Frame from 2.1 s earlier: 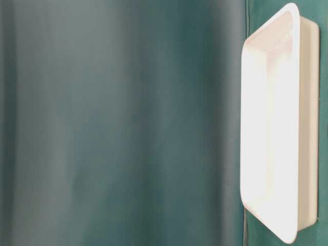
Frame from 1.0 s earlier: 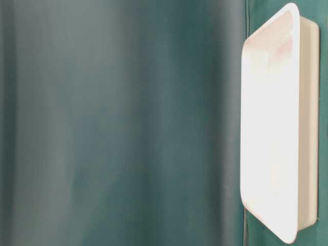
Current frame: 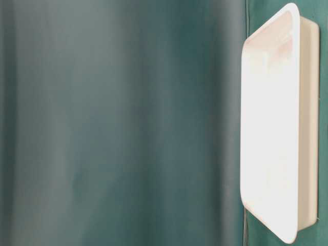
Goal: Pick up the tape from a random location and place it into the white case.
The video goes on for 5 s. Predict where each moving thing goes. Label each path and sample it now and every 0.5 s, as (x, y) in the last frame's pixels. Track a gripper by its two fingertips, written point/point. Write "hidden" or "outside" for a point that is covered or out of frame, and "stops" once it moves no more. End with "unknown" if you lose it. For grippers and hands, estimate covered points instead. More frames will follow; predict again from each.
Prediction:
left gripper: outside outside (56, 140)/(76, 135) (52, 55)/(72, 65) outside outside outside (159, 0)/(167, 3) (163, 0)/(170, 3) (173, 0)/(177, 3) outside

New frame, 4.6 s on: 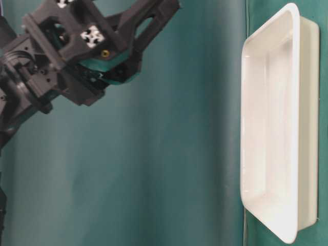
yellow tape roll: hidden hidden hidden hidden hidden hidden hidden hidden hidden (259, 29) (184, 27)
left gripper: (175, 0)/(179, 3) outside outside outside outside outside outside outside outside (275, 7)/(256, 21) (193, 8)/(178, 25)

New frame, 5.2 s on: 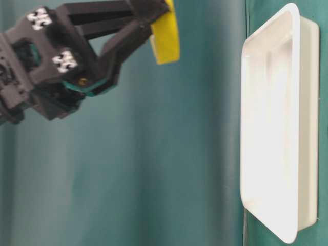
yellow tape roll: (162, 24) (124, 23) (124, 25) (124, 27) (122, 73) (121, 128) (125, 131) (127, 139) (127, 142) stops
left gripper: (168, 6)/(155, 23) (126, 6)/(116, 23) (126, 8)/(116, 25) (125, 9)/(115, 27) (124, 63)/(115, 74) (124, 127)/(115, 131) (129, 127)/(119, 133) (130, 130)/(123, 137) (129, 133)/(123, 141) stops

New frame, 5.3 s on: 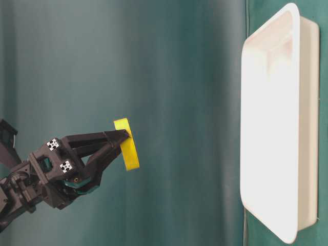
yellow tape roll: (127, 145) (161, 135) (228, 130) (267, 133) (274, 131) (276, 130) stops
left gripper: (129, 135)/(122, 142) (165, 124)/(157, 134) (234, 119)/(225, 130) (277, 122)/(266, 132) (281, 121)/(270, 130) (275, 120)/(264, 126) (265, 117)/(256, 121) (253, 114)/(245, 115) (240, 111)/(234, 110) (197, 159)/(190, 153) outside

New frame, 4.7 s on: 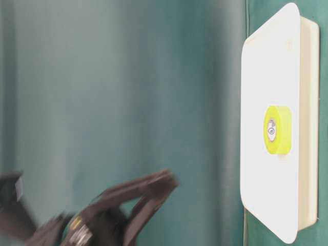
right gripper: outside outside outside outside outside outside outside outside (235, 59)/(262, 6) (258, 50)/(284, 3) (281, 42)/(305, 0)

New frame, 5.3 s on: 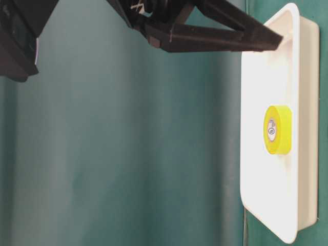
blue tape roll: hidden hidden hidden hidden hidden hidden hidden (327, 90) (289, 80) (226, 65) (163, 50)
right gripper: (281, 42)/(305, 0) (280, 42)/(305, 0) (303, 45)/(327, 0) outside outside outside outside outside outside outside (137, 42)/(149, 22)

